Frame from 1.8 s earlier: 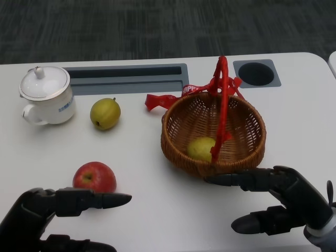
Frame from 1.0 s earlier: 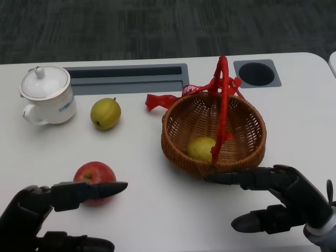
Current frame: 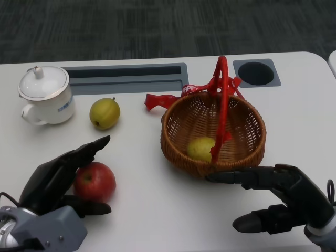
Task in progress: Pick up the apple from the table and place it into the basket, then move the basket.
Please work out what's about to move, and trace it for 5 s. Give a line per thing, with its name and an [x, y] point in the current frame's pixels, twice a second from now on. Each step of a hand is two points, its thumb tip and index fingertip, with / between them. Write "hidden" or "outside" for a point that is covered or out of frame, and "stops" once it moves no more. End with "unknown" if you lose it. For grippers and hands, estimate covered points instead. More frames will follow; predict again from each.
red apple: [95, 183] [96, 172] [99, 182] [104, 140] [142, 99] [175, 108] [185, 115] [189, 118] [192, 115] stops
left robot hand: [110, 209]/[109, 138] [116, 197]/[108, 132] [117, 208]/[118, 148] [128, 169]/[124, 104] [162, 127]/[164, 65] [192, 133]/[196, 76] [202, 142]/[202, 81] [204, 141]/[200, 70] [194, 129]/[190, 46] [170, 141]/[172, 51] [142, 172]/[152, 82]
right robot hand: [234, 225]/[206, 177] [237, 227]/[209, 180] [237, 227]/[209, 180] [236, 227]/[207, 180] [235, 231]/[205, 182] [238, 238]/[206, 184] [239, 241]/[206, 186] [246, 231]/[212, 175] [257, 209]/[224, 153] [263, 190]/[234, 137] [259, 167]/[232, 123]

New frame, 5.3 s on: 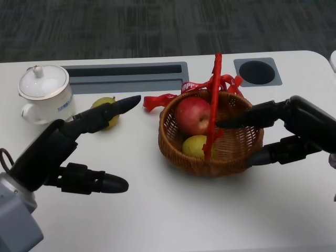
red apple: [194, 116] [196, 116] [194, 116] [194, 116] [204, 107] [223, 91] [249, 77] [261, 75] [259, 76] [256, 77] [255, 78]
wicker basket with red handle: [211, 127] [212, 127] [211, 127] [210, 129] [217, 121] [232, 103] [253, 88] [263, 85] [259, 86] [255, 88] [254, 88]
yellow-green pear: [198, 148] [199, 148] [198, 148] [197, 149] [203, 140] [216, 119] [233, 99] [240, 93] [237, 95] [235, 97] [234, 98]
left robot hand: [127, 186]/[140, 98] [123, 197]/[137, 110] [122, 201]/[136, 114] [127, 203]/[139, 118] [125, 201]/[134, 119] [124, 213]/[133, 131] [120, 241]/[132, 159] [114, 248]/[129, 171] [116, 237]/[130, 159] [118, 226]/[130, 148] [115, 214]/[126, 138]
right robot hand: [247, 161]/[217, 124] [244, 164]/[220, 131] [253, 170]/[222, 143] [252, 184]/[219, 160] [249, 176]/[223, 150] [253, 154]/[232, 125] [261, 132]/[242, 105] [266, 124]/[249, 94] [261, 125]/[247, 82] [256, 126]/[245, 70] [249, 156]/[233, 90]

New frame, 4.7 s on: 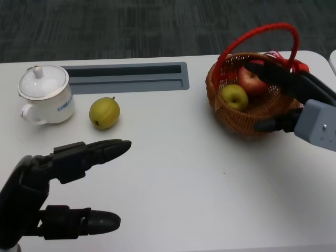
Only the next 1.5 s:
left robot hand: [119, 222]/[130, 143] [112, 209]/[123, 134] [113, 210]/[124, 134] [114, 212]/[127, 139]
right robot hand: [255, 127]/[245, 65] [245, 176]/[225, 106] [225, 199]/[195, 132] [216, 200]/[187, 142]

